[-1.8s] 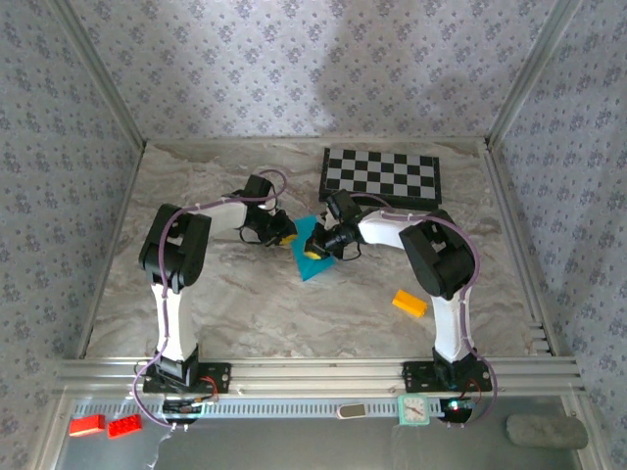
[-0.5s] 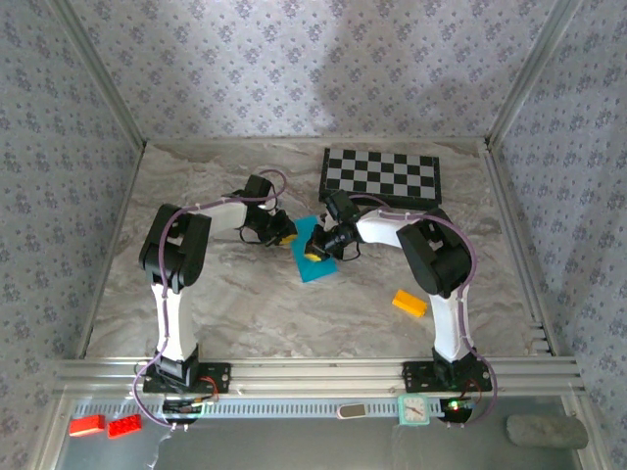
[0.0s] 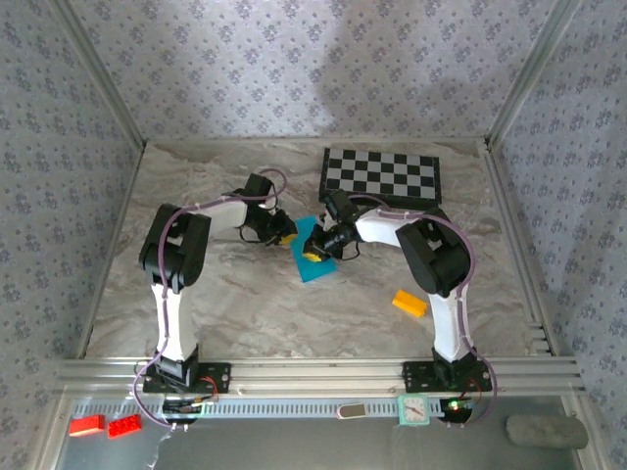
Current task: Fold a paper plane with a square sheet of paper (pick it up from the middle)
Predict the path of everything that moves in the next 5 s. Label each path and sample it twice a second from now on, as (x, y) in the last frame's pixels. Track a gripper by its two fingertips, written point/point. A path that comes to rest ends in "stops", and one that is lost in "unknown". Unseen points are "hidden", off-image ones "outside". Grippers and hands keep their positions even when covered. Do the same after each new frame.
robot's left gripper: (292, 239)/(296, 236) (277, 232)/(282, 227) (289, 248)/(293, 245) (299, 251)/(300, 250) (302, 254)/(302, 254) (299, 257)/(299, 257) (299, 256)/(299, 256) (299, 256)/(299, 256) (303, 261)/(304, 260) (308, 267)/(309, 266) (306, 274)/(307, 273)

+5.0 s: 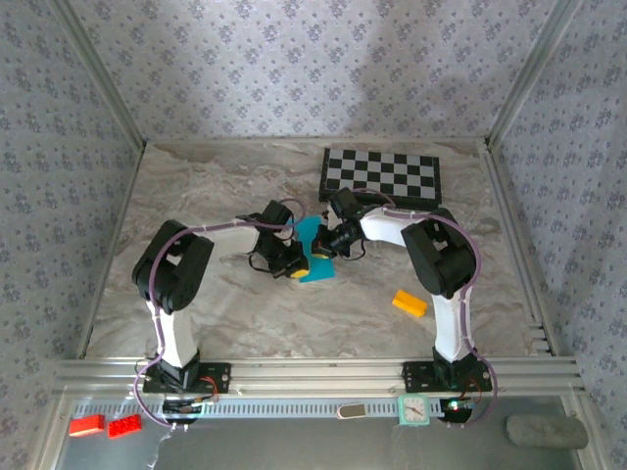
robot's left gripper: (306, 274)/(307, 273) (304, 276)/(305, 275) (298, 281)/(299, 281) (296, 273)/(297, 273) (301, 272)/(301, 272) (297, 278)/(297, 278) (297, 277)/(297, 277) (301, 268)/(301, 268) (298, 274)/(298, 274) stops
robot's right gripper: (314, 255)/(314, 255) (314, 255)/(315, 255) (314, 255)/(314, 255) (313, 255)/(314, 255) (313, 254)/(313, 255) (312, 253)/(313, 253) (307, 263)/(307, 263) (306, 264)/(306, 264) (308, 260)/(308, 260) (324, 237)/(324, 237) (310, 242)/(311, 243)

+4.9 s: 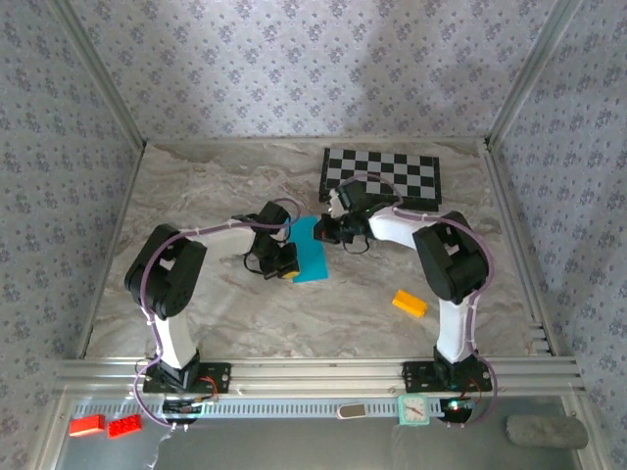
blue sheet of paper: (307, 249) (307, 249) (307, 249) (306, 249) (307, 248) (310, 248) (310, 247) (310, 248) (308, 247) (306, 249) (302, 229)
robot's left gripper: (295, 274)/(295, 274) (299, 268)/(300, 267) (305, 263)/(306, 263) (294, 284)/(296, 283) (291, 265)/(298, 263) (301, 253)/(306, 250) (298, 250)/(304, 246) (297, 251)/(303, 247) (294, 253)/(299, 249) (291, 255)/(295, 252) (270, 230)/(284, 215)
robot's right gripper: (315, 236)/(316, 236) (312, 248)/(312, 248) (312, 249)/(313, 249) (313, 249)/(313, 249) (312, 247)/(315, 248) (321, 238)/(330, 243) (319, 242)/(330, 249) (312, 246)/(323, 253) (305, 247)/(314, 252) (306, 252)/(307, 252) (308, 214)/(308, 214)

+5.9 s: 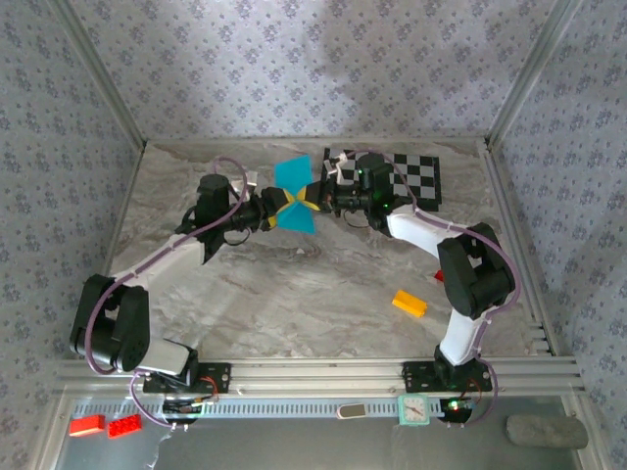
blue sheet of paper: (295, 195) (294, 193) (266, 201) (255, 221) (265, 228) (272, 234) (272, 234) (272, 234) (278, 240) (284, 243) (284, 243)
robot's left gripper: (287, 211)/(292, 199) (285, 206)/(286, 204) (265, 211)/(265, 211) (252, 226)/(253, 226) (275, 239)/(291, 240) (233, 233)/(260, 216) (219, 252)/(242, 229) (226, 252)/(247, 229) (243, 268)/(261, 249) (262, 275)/(274, 262) (268, 270)/(278, 259)
robot's right gripper: (298, 196)/(298, 197) (301, 198)/(303, 202) (333, 193)/(352, 202) (354, 197)/(378, 206) (361, 202)/(384, 211) (318, 220)/(339, 225) (275, 227)/(292, 229) (272, 236)/(285, 238) (282, 246)/(294, 248) (290, 249)/(299, 251) (291, 249)/(299, 251)

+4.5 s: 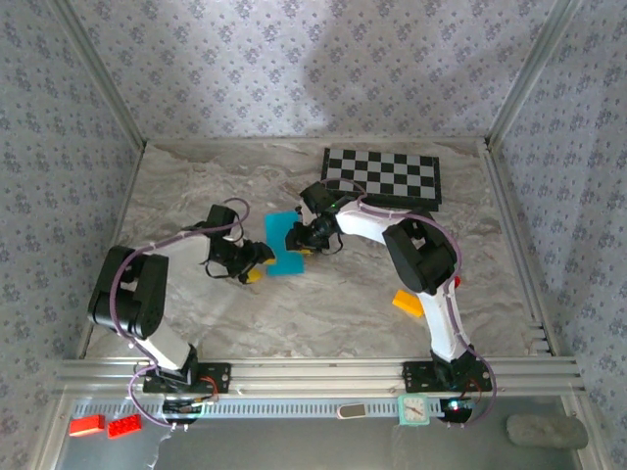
robot's left gripper: (262, 275)/(274, 262) (269, 270)/(278, 259) (272, 259)/(278, 251) (274, 254)/(277, 250) (275, 253)/(275, 253) (279, 249)/(279, 249) (278, 250)/(278, 250) (278, 251)/(279, 251) (278, 253)/(279, 252) (266, 237)/(272, 228) (279, 241)/(284, 236)
robot's right gripper: (290, 249)/(299, 251) (291, 249)/(299, 251) (292, 250)/(300, 251) (292, 250)/(300, 251) (290, 243)/(308, 244) (295, 245)/(321, 232) (283, 267)/(299, 245) (285, 265)/(294, 249) (283, 263)/(287, 255) (286, 278)/(286, 276) (289, 274)/(289, 272)

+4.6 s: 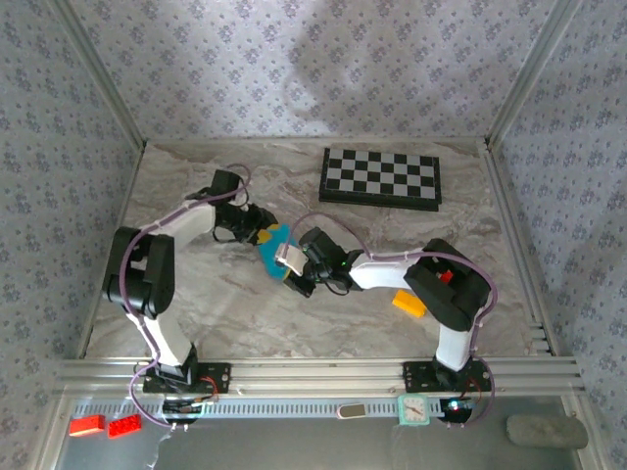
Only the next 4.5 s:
robot's left gripper: (271, 236)/(277, 228) (280, 240)/(284, 236) (283, 246)/(286, 245) (285, 247)/(287, 246) (285, 247)/(287, 246) (285, 247)/(287, 246) (282, 241)/(285, 239) stops
robot's right gripper: (285, 280)/(286, 278) (289, 273)/(290, 271) (291, 267)/(292, 266) (297, 259)/(298, 259) stops

